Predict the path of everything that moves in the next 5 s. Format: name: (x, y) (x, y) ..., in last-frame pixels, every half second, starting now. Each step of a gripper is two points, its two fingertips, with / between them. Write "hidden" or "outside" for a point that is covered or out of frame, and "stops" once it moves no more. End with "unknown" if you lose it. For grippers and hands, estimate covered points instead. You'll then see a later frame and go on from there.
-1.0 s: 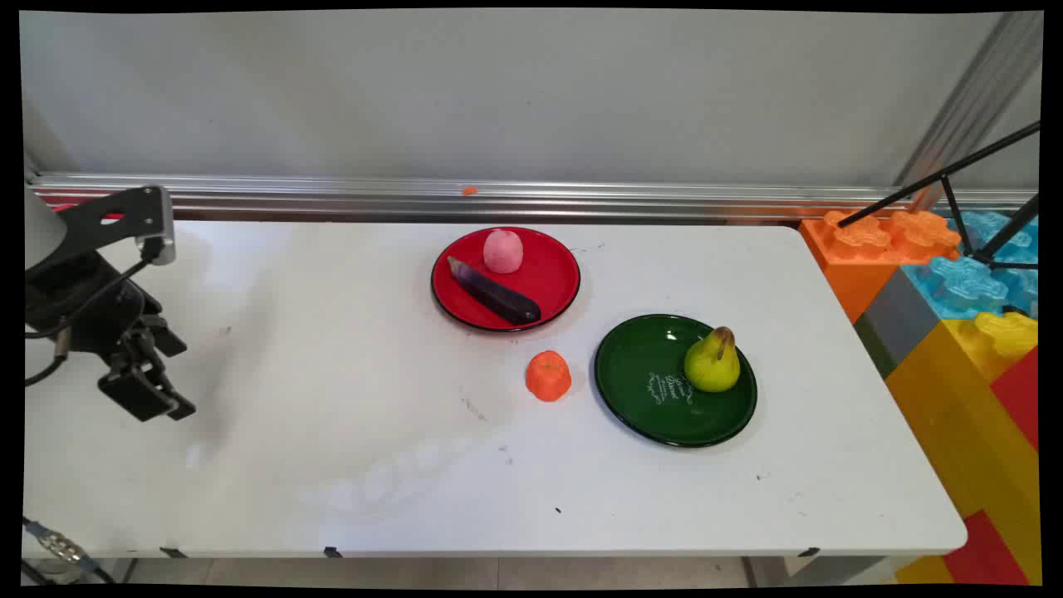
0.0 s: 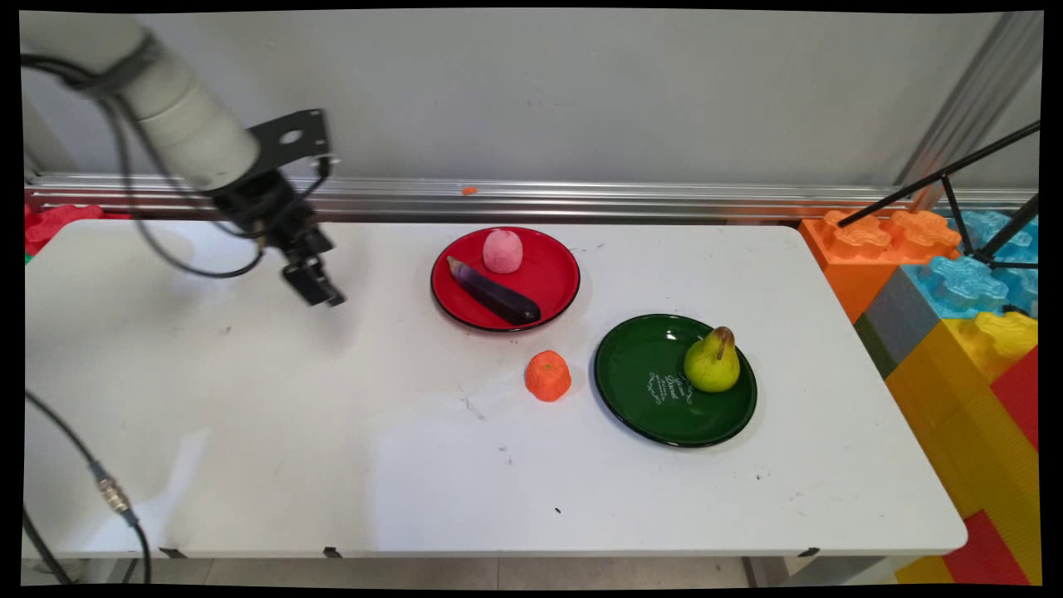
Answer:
dark purple eggplant: (495, 294) (495, 294) (495, 294) (495, 294) (495, 294) (495, 294) (499, 290) (514, 271) (529, 253) (540, 261) (546, 301)
black robot gripper: (337, 301)/(327, 248) (399, 282)/(403, 231) (438, 274)/(467, 229) (456, 285)/(493, 246) (473, 295)/(515, 262) (481, 302)/(517, 272) (497, 300)/(512, 283) (514, 280)/(528, 264) (531, 260)/(543, 245) (543, 268)/(556, 252) (550, 308)/(565, 290)

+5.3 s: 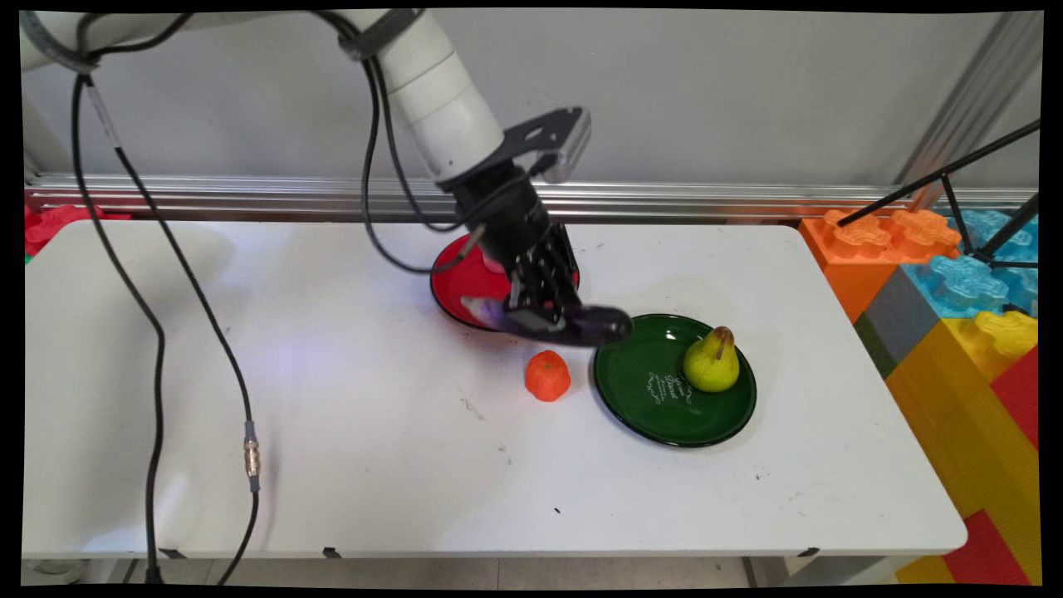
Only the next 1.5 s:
dark purple eggplant: (550, 322) (537, 364) (525, 405) (513, 444)
black robot gripper: (553, 329)/(570, 311) (541, 373)/(557, 353) (529, 417)/(545, 396) (518, 458)/(533, 435)

